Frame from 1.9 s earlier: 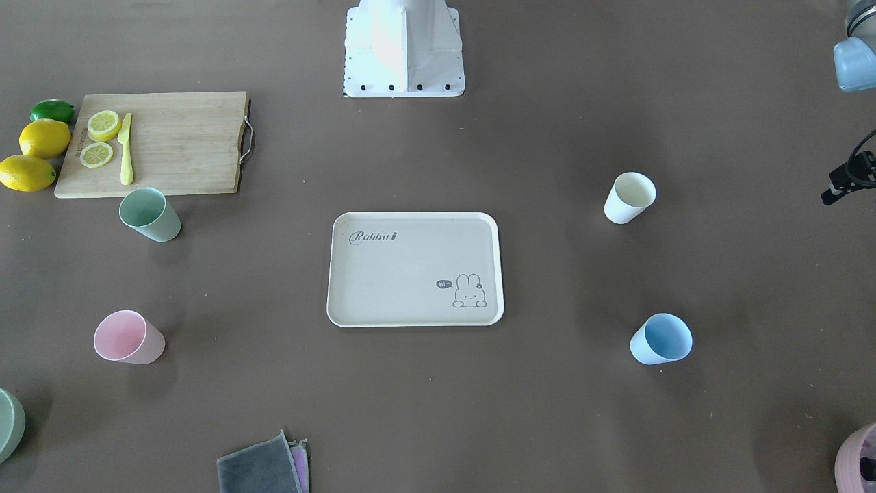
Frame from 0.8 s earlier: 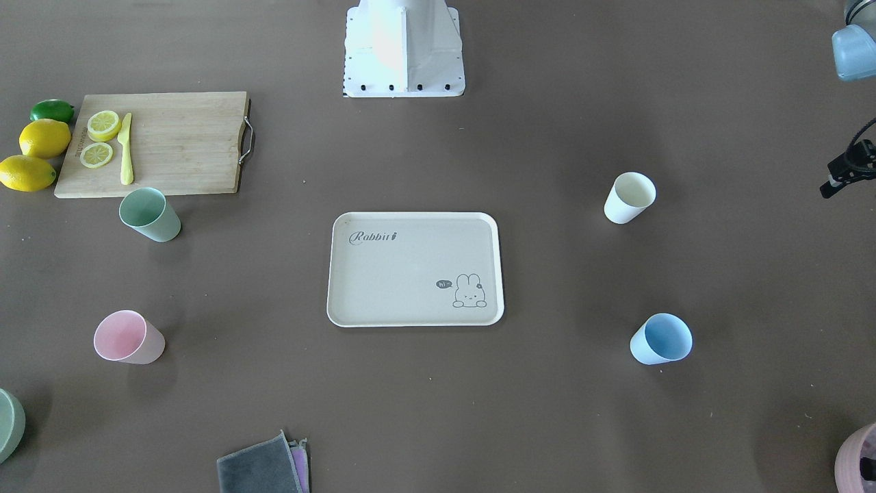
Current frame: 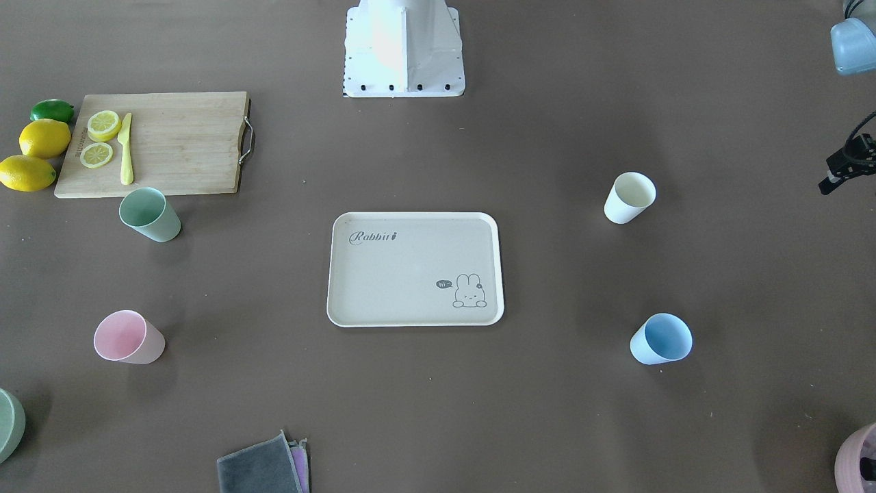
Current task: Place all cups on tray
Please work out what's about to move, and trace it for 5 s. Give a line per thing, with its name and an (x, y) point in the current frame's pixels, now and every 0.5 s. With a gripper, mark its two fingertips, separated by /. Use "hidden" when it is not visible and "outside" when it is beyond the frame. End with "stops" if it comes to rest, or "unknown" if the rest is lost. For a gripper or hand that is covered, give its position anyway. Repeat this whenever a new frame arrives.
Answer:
green cup: (151, 215) (151, 215) (151, 215) (151, 215) (151, 215) (151, 215) (151, 215) (170, 217) (216, 222) (263, 227) (298, 227)
cream cup: (630, 197) (630, 197) (630, 197) (630, 197) (630, 197) (630, 197) (630, 197) (630, 197) (630, 197) (630, 197) (595, 203)
robot's left gripper: (871, 202)/(820, 193) (870, 197)/(819, 188) (870, 194)/(819, 184) (869, 197)/(818, 187) (869, 204)/(819, 194) (869, 210)/(819, 200) (868, 214)/(817, 205) (826, 220)/(779, 215) (744, 220)/(699, 218) (683, 203)/(642, 198) (651, 198)/(633, 195)
robot's right gripper: outside outside outside (11, 212)/outside (101, 215)/(54, 228) (132, 214)/(88, 228) (140, 213)/(102, 226) (131, 220)/(126, 222) (159, 229)/(158, 230) (234, 238)/(233, 238) (290, 232)/(288, 232)

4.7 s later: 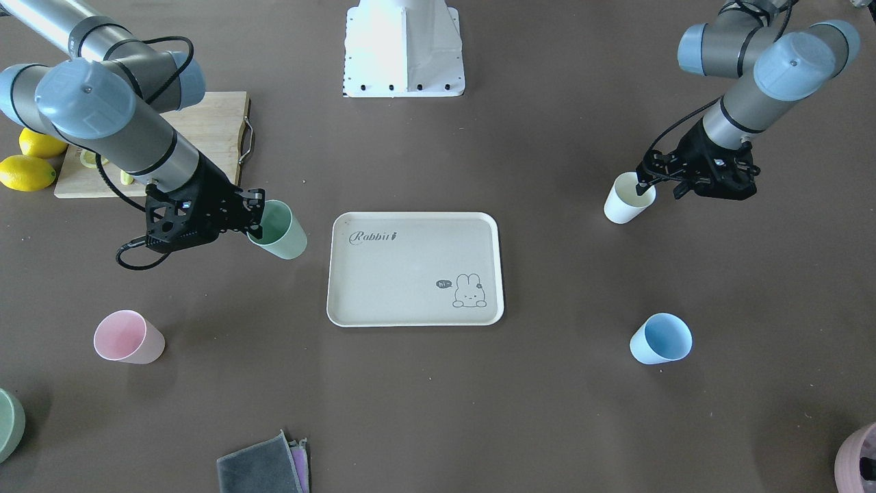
green cup: (278, 229) (308, 226) (339, 223) (353, 222) stops
cream cup: (630, 197) (579, 206) (528, 214) (489, 222) (462, 229) stops
pink cup: (129, 337) (129, 337) (129, 337) (129, 337) (129, 337) (129, 337) (129, 337) (137, 336) (146, 334) (230, 318) (328, 297)
robot's left gripper: (673, 199)/(636, 195) (640, 198)/(631, 197) (573, 211)/(571, 211) (491, 224)/(489, 224) (478, 232)/(467, 231) (536, 255)/(488, 253) (590, 278)/(539, 275) (666, 300)/(612, 295) (746, 333)/(691, 328) (715, 332)/(667, 328) (674, 330)/(660, 328)
robot's right gripper: (257, 236)/(255, 237) (303, 229)/(301, 229) (331, 223)/(329, 223) (334, 226)/(306, 231) (233, 262)/(181, 272) (140, 303)/(82, 310) (115, 330)/(60, 331) (124, 330)/(79, 331) (133, 334)/(127, 334) (244, 322)/(242, 322) (320, 290)/(319, 289)

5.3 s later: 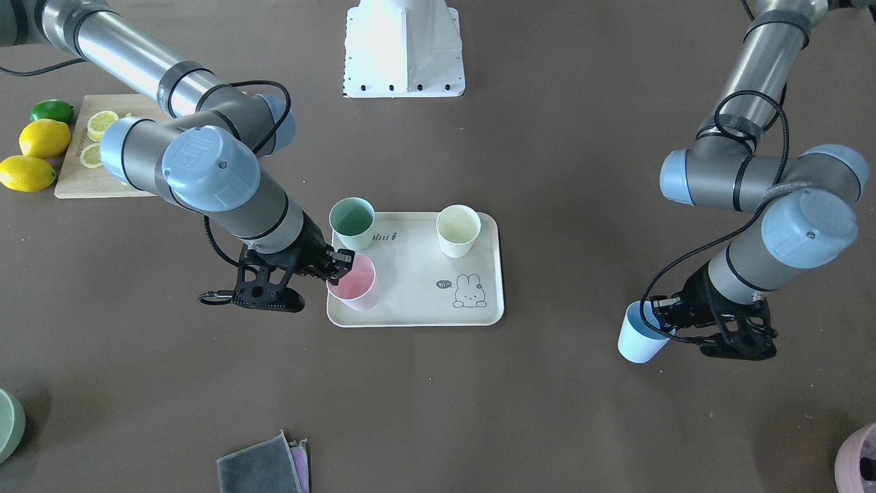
blue cup: (645, 331) (578, 313) (511, 294) (461, 281) stops
robot's left gripper: (650, 334)/(649, 334) (551, 303)/(550, 303) (480, 270)/(478, 270) (528, 278)/(496, 276) (672, 278)/(623, 268) (835, 263)/(782, 248) outside/(872, 212) outside outside outside outside
robot's right gripper: (342, 277)/(341, 277) (360, 274)/(334, 273) (337, 267)/(286, 267) (304, 263)/(253, 263) (224, 259)/(172, 263) (86, 243)/(30, 252) (2, 227)/outside outside stops

